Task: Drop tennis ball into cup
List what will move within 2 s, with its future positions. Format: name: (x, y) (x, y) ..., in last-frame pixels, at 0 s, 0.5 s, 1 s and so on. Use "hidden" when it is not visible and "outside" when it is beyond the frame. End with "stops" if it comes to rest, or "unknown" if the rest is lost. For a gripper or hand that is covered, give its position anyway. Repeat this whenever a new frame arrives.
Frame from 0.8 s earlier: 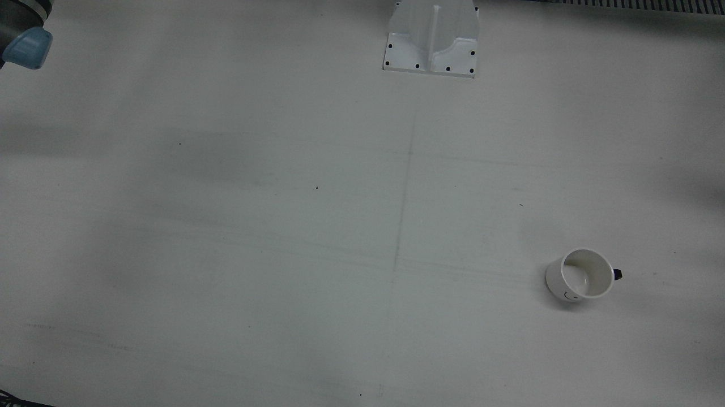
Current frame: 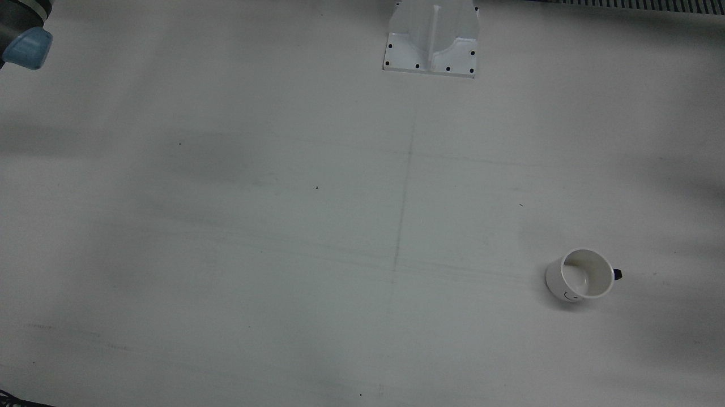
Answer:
yellow tennis ball: hidden hidden (639, 243) (616, 257) (589, 274)

